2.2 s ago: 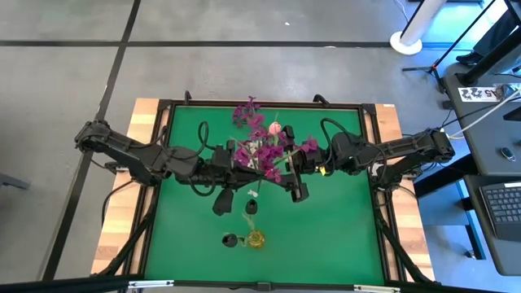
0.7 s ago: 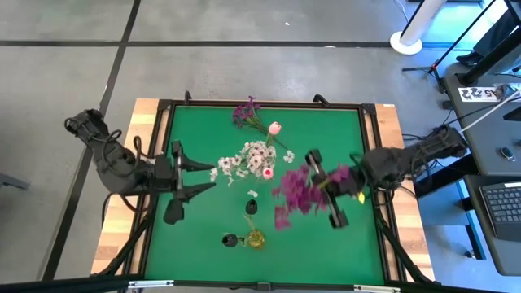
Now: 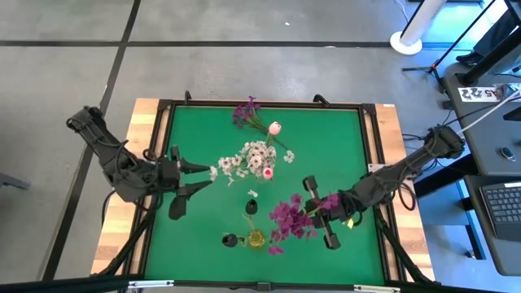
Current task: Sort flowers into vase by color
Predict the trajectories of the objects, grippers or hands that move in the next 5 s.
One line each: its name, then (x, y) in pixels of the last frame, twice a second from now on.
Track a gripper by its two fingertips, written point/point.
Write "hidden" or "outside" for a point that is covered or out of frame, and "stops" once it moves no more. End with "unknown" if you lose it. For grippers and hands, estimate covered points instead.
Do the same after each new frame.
magenta flower bunch: (295, 219) (287, 221) (280, 223) (272, 225) (262, 224) (255, 223) (252, 223) (253, 226) (254, 230) stops
robot's left gripper: (209, 169)/(211, 181) (208, 172)/(209, 183) (210, 180)/(210, 191) (210, 185)/(209, 195) (210, 185)/(209, 195) (210, 185)/(209, 195) (210, 186)/(209, 195) (210, 185)/(209, 195) (209, 186)/(208, 195) (209, 188)/(207, 198) (206, 182)/(205, 191)
robot's right gripper: (289, 223)/(288, 223) (290, 224)/(290, 223) (277, 234)/(277, 234) (264, 231)/(264, 231) (257, 232)/(257, 232) (254, 231)/(252, 224) (257, 239)/(251, 220) (265, 237)/(259, 217) (278, 224)/(276, 204) (292, 192)/(295, 173) (299, 152)/(306, 138)

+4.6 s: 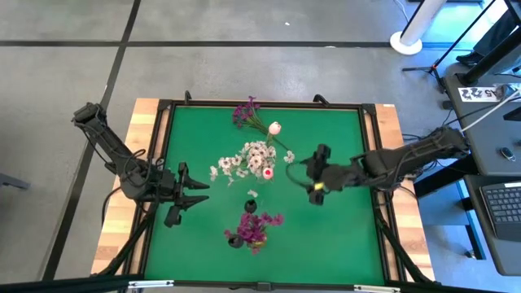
magenta flower bunch: (255, 122) (255, 122) (255, 122) (255, 122) (255, 122) (255, 122) (255, 122) (255, 122) (262, 127) (277, 101) (283, 97)
robot's left gripper: (209, 188)/(208, 197) (204, 176)/(204, 185) (195, 156)/(196, 162) (196, 145)/(198, 154) (202, 151)/(204, 161) (203, 151)/(205, 160) (203, 151)/(205, 160) (204, 153)/(205, 162) (204, 153)/(205, 161) (204, 155)/(204, 163) (202, 156)/(200, 165)
robot's right gripper: (295, 184)/(299, 165) (299, 144)/(308, 131) (286, 124)/(293, 114) (275, 125)/(281, 116) (267, 131)/(273, 121) (269, 134)/(276, 125) (270, 142)/(277, 131) (274, 141)/(278, 135) (288, 143)/(289, 142) (299, 121)/(300, 121) (307, 110)/(308, 110)

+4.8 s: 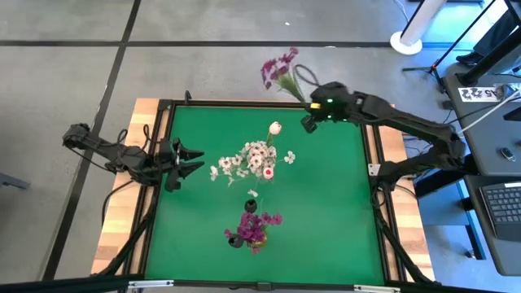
magenta flower bunch: (287, 81) (276, 121) (265, 160) (259, 191) (274, 184) (287, 178) (292, 180) (294, 188) (296, 188) (297, 187) (294, 184)
robot's left gripper: (204, 154)/(204, 163) (194, 157)/(188, 168) (196, 160)/(191, 171) (194, 162)/(188, 173) (195, 163)/(189, 173) (202, 165)/(197, 175) (204, 166)/(200, 175) (204, 168)/(201, 178) (210, 179)/(206, 191) (235, 192)/(232, 209) (262, 192)/(261, 212)
robot's right gripper: (307, 109)/(308, 109) (304, 124)/(304, 124) (290, 176)/(290, 176) (281, 201)/(281, 201) (285, 204)/(285, 203) (289, 200)/(289, 199) (289, 203)/(289, 202) (289, 207)/(288, 206) (286, 209)/(286, 208) (289, 207)/(288, 206) (279, 205)/(279, 204)

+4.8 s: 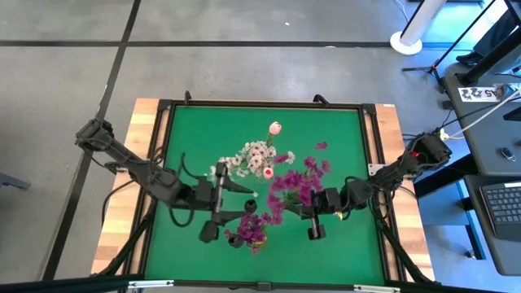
magenta flower bunch: (297, 186) (289, 181) (281, 177) (267, 177) (243, 184) (218, 190) (198, 206) (186, 238) (205, 268) (229, 269) (242, 253)
robot's left gripper: (252, 193)/(249, 212) (271, 188)/(271, 207) (276, 180)/(277, 198) (276, 185)/(277, 189) (276, 189)/(276, 190) (250, 194)/(250, 194) (207, 233)/(207, 233) (181, 245)/(181, 245) (205, 290)/(205, 290) (249, 265)/(249, 265) (254, 243)/(254, 243)
robot's right gripper: (284, 206)/(284, 205) (278, 204)/(278, 203) (277, 205)/(277, 204) (276, 204)/(276, 203) (281, 213)/(279, 203) (298, 223)/(292, 200) (298, 223)/(294, 200) stops

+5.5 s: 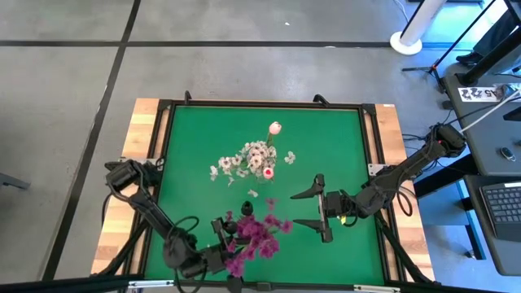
magenta flower bunch: (255, 237) (254, 233) (254, 230) stops
robot's left gripper: (256, 241)/(256, 241) (255, 238)/(255, 238) (256, 236)/(256, 236) (259, 234)/(259, 234) (257, 234)/(258, 239) (244, 232)/(248, 246) (217, 246)/(220, 263) (188, 198)/(190, 212) (185, 160)/(184, 164) (190, 149)/(190, 150) (198, 153)/(198, 153)
robot's right gripper: (293, 221)/(291, 199) (293, 221)/(291, 199) (293, 221)/(291, 199) (293, 221)/(291, 199) (293, 221)/(291, 200) (293, 221)/(291, 200) (293, 221)/(291, 200) (305, 201)/(306, 179) (302, 179)/(305, 161) (320, 158)/(320, 153) (333, 160)/(333, 160)

